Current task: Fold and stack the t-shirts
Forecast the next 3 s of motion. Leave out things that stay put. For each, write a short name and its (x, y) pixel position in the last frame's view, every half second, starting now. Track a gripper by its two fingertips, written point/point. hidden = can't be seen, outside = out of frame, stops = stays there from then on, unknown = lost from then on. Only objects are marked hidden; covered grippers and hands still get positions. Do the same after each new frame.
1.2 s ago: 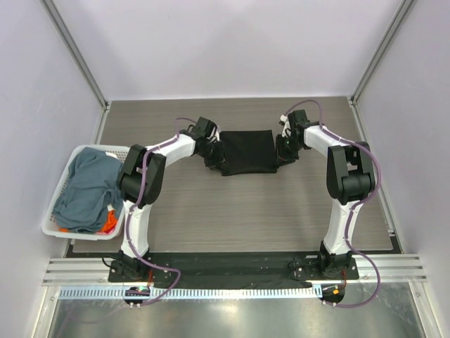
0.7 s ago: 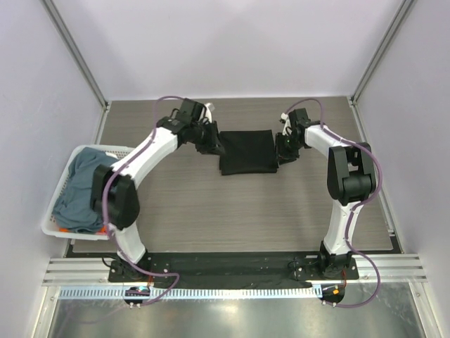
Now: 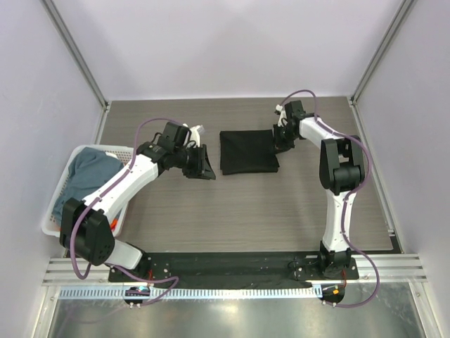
folded black t-shirt: (248, 152) (274, 145) (308, 130) (322, 123) stops
robot's left gripper: (211, 177)/(215, 177) (211, 177)/(215, 177) (211, 177)/(216, 177) (211, 177)/(215, 177) (212, 175)/(216, 174) (194, 138)/(213, 138) (179, 149)/(202, 148)
robot's right gripper: (272, 153)/(273, 153) (300, 141)/(300, 141) (330, 129)/(330, 129) (343, 124)/(343, 124) (337, 116)/(351, 119) (320, 83)/(344, 91) (289, 144)/(309, 153)

